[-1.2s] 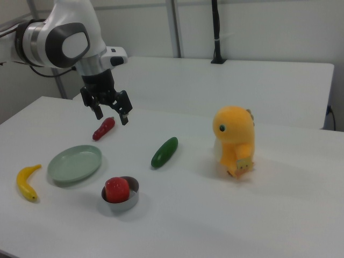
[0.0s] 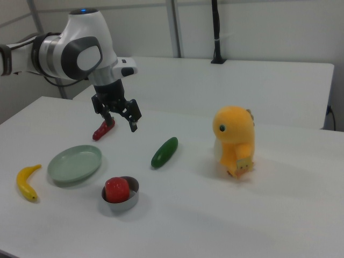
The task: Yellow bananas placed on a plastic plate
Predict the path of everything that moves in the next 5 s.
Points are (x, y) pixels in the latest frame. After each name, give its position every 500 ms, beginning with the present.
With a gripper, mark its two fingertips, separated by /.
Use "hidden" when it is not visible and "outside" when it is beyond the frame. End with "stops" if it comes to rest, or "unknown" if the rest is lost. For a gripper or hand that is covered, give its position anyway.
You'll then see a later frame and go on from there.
yellow banana: (25, 182) (25, 182) (25, 182) (25, 182) (25, 182) (25, 182) (25, 182) (25, 182) (31, 169) (43, 151) (57, 153)
gripper: (134, 131)/(112, 126) (101, 130)/(78, 128) (52, 144)/(26, 146) (35, 165)/(8, 168) (27, 174)/outside (31, 176)/(4, 184) (35, 181)/(11, 190) (26, 187)/(18, 190) (26, 176)/(18, 179) (47, 155)/(40, 157) (71, 151)/(59, 155)

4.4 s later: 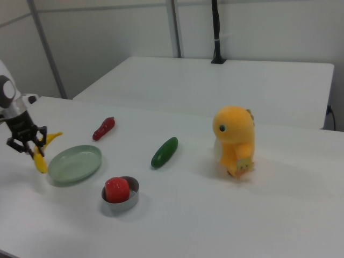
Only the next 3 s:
yellow banana: (41, 150) (55, 153) (69, 156) (78, 157) stops
gripper: (43, 156)/(35, 159) (69, 151)/(60, 154) (75, 151)/(51, 157) (80, 139)/(60, 139) (107, 127)/(90, 121) (127, 116)/(109, 108) (122, 121)/(103, 112)

